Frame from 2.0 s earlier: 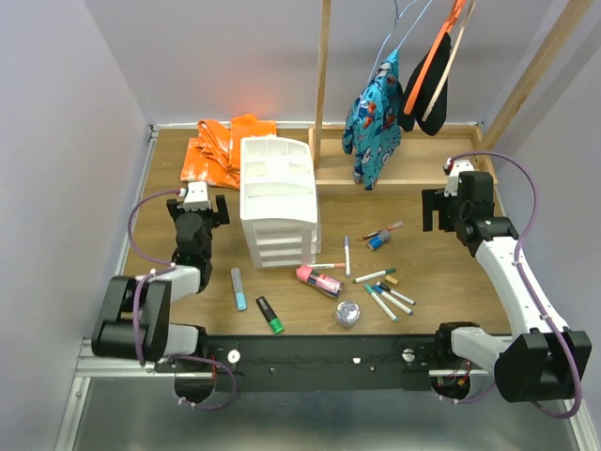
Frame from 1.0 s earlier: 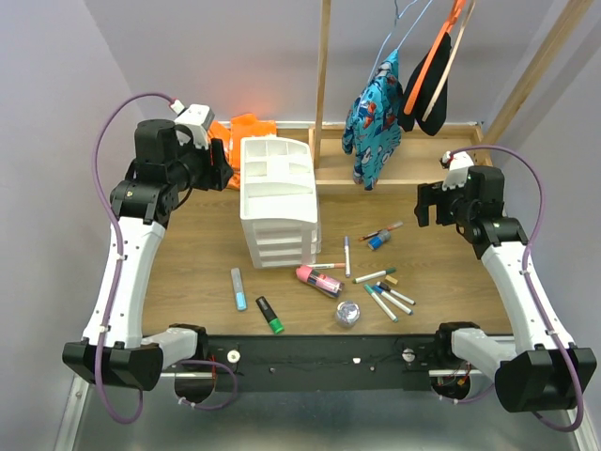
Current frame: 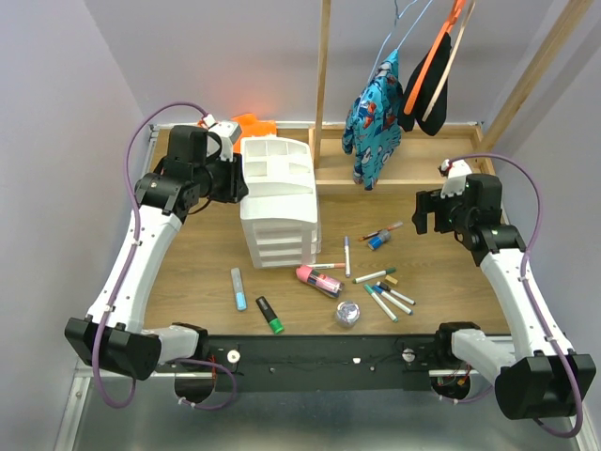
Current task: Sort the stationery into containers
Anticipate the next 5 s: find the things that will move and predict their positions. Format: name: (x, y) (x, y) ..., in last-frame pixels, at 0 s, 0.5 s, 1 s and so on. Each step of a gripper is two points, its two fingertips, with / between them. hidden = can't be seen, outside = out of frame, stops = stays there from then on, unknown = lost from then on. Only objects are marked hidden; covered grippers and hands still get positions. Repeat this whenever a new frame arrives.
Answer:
white drawer organizer: (280, 202) (279, 202) (279, 202) (278, 205) (279, 208) (287, 207) (295, 195) (294, 189) stops
pink-capped clear tube: (319, 281) (319, 281) (319, 281) (314, 290) (309, 300) (302, 308) stops
robot's left gripper: (238, 188)/(248, 190) (237, 184)/(245, 186) (242, 189)/(248, 191) (240, 183)/(244, 185) (244, 180)/(247, 183) (260, 158)/(261, 162) (275, 145)/(276, 149) (279, 134)/(280, 141) (251, 93)/(267, 121) (239, 220)/(258, 245) (167, 221)/(204, 234)
robot's right gripper: (414, 217)/(446, 211) (414, 219)/(444, 213) (413, 223)/(444, 216) (413, 223)/(444, 216) (414, 223)/(444, 216) (413, 224)/(444, 217) (412, 225)/(443, 218) (411, 226)/(441, 219) (412, 223)/(442, 215) (400, 208)/(427, 194) (337, 253)/(353, 228)

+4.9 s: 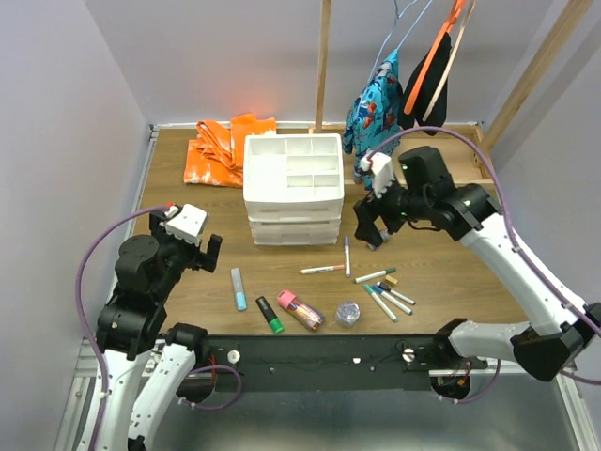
pink-capped clear tube: (300, 310) (300, 311) (300, 311) (300, 311) (300, 311) (300, 311) (296, 236) (292, 162) (283, 121) (265, 129) (257, 135)
robot's left gripper: (184, 219)/(219, 235) (147, 224)/(186, 232) (129, 233)/(172, 235) (123, 237)/(167, 237) (122, 236)/(166, 236) (121, 234)/(166, 235) (133, 225)/(178, 233) (171, 223)/(209, 241) (183, 222)/(218, 239) (190, 216)/(222, 231) (191, 214)/(223, 228)
robot's right gripper: (356, 235)/(375, 212) (322, 298)/(338, 274) (291, 305)/(310, 282) (284, 305)/(303, 284) (282, 310)/(300, 290) (284, 308)/(292, 298) (270, 274)/(279, 260) (267, 158)/(281, 143) (267, 102)/(284, 95) (242, 119)/(256, 112) (243, 120)/(258, 113)

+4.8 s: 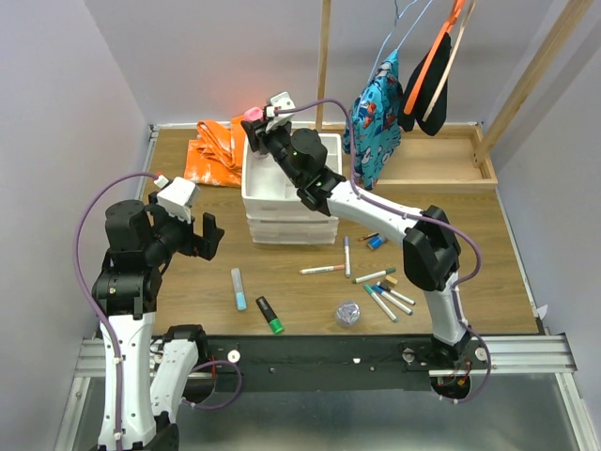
pink-capped clear tube: (256, 133) (258, 140) (259, 146) stops
robot's left gripper: (191, 215)/(223, 229) (191, 214)/(223, 227) (189, 213)/(222, 226) (185, 209)/(219, 223) (218, 222)/(239, 253) (300, 222)/(299, 260) (332, 282)/(330, 313) (345, 290)/(344, 322) (348, 294)/(348, 324) (349, 298)/(349, 326) (349, 300)/(349, 324)
robot's right gripper: (243, 121)/(257, 114) (246, 129)/(259, 122) (247, 125)/(268, 114) (254, 122)/(278, 110) (350, 147)/(381, 132) (422, 123)/(461, 114) (466, 114)/(510, 108) (482, 139)/(526, 135) (480, 146)/(524, 142) stops

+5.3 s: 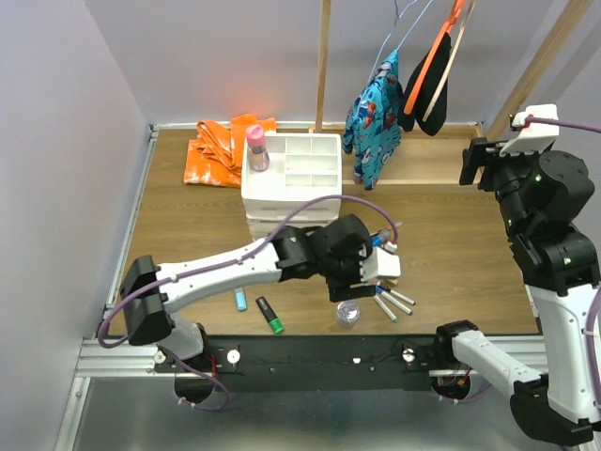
small clear round jar: (347, 314) (347, 314) (347, 314) hidden hidden hidden (322, 164) (294, 133) (281, 132) (270, 128) (269, 120)
robot's left gripper: (354, 269)/(355, 298) (352, 285)/(349, 314) (355, 291)/(351, 319) (352, 297)/(349, 324) (351, 303)/(349, 326) (357, 288)/(355, 310) (316, 155)/(327, 176) (278, 116)/(290, 131) (268, 121)/(280, 137) (257, 120)/(267, 129) (258, 111)/(265, 119)
robot's right gripper: (467, 148)/(507, 145) (463, 152)/(503, 149) (466, 161)/(507, 157) (463, 164)/(504, 160) (461, 165)/(502, 161) (455, 164)/(494, 161) (404, 133)/(429, 137) (376, 112)/(381, 123) (330, 132)/(330, 139) (288, 136)/(287, 144) (279, 136)/(278, 142)

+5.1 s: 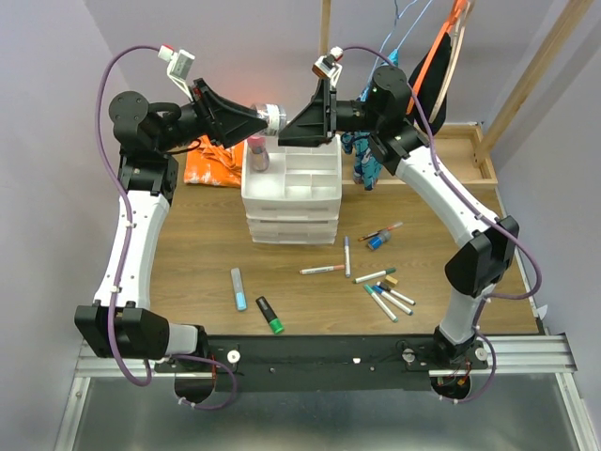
small clear round jar: (269, 119) (268, 128) (267, 128) (265, 129) (272, 121) (286, 108) (281, 141) (269, 163) (267, 176) hidden hidden
robot's left gripper: (258, 111)/(265, 119) (259, 120)/(265, 125) (258, 119)/(264, 125) (254, 120)/(262, 127) (242, 118)/(252, 125) (214, 123)/(232, 135) (201, 141)/(224, 153) (202, 161)/(225, 173) (206, 176)/(229, 186) (210, 183)/(232, 194) (212, 186)/(233, 197)
robot's right gripper: (278, 135)/(277, 142) (273, 128)/(272, 134) (271, 131)/(270, 136) (269, 133)/(270, 136) (279, 130)/(280, 131) (286, 118)/(292, 108) (291, 149)/(299, 130) (277, 177)/(278, 150) (270, 193)/(270, 168) (268, 192)/(268, 167) (267, 188)/(269, 159)

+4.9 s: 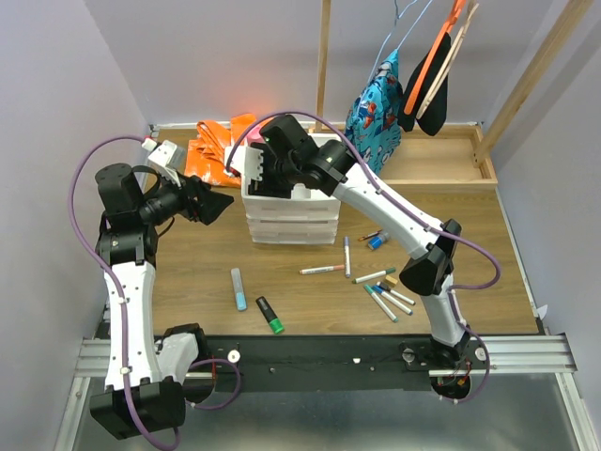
light blue highlighter: (239, 289) (239, 289) (239, 289) (239, 289) (239, 289) hidden hidden hidden hidden (289, 212) (317, 145)
robot's left gripper: (211, 184)/(233, 196) (212, 186)/(233, 197) (203, 190)/(228, 204) (199, 235)/(219, 261) (215, 259)/(206, 286) (242, 296)/(227, 310) (254, 289)/(238, 300) (247, 291)/(235, 299) (248, 294)/(242, 298) (285, 229)/(281, 237) (324, 140)/(326, 150)
robot's right gripper: (269, 189)/(270, 163) (265, 187)/(268, 157) (290, 185)/(303, 151) (350, 217)/(372, 190) (378, 191)/(404, 175) (403, 167)/(431, 159) (401, 168)/(429, 161) (406, 166)/(435, 160) stops

